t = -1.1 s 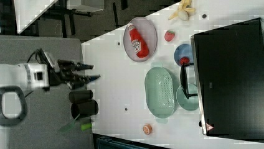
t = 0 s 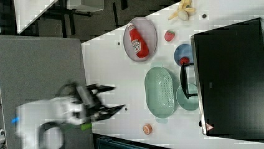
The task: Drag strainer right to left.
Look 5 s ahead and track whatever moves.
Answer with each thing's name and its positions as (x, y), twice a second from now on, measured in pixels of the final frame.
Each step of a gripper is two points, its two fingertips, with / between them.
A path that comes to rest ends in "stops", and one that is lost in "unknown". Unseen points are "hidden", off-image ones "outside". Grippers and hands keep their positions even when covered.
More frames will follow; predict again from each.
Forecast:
green oval strainer: (161, 92) (161, 92) (161, 92) (158, 91) (153, 90) (147, 93) (137, 91) (131, 92) (125, 92) (119, 92) (113, 91)
gripper: (115, 88)/(125, 105) (134, 83)/(141, 100) (152, 77)/(156, 94) (154, 76)/(157, 92) (148, 79)/(151, 94) (143, 82)/(145, 97) (132, 80)/(134, 95) (128, 82)/(129, 96) (121, 82)/(124, 97) (115, 83)/(118, 96) (108, 83)/(113, 96)

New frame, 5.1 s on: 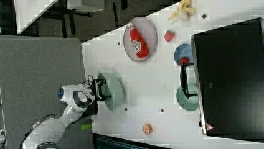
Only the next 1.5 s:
gripper: (107, 83)/(111, 96) (93, 80)/(97, 97) (80, 77)/(83, 97) (72, 76)/(75, 97)

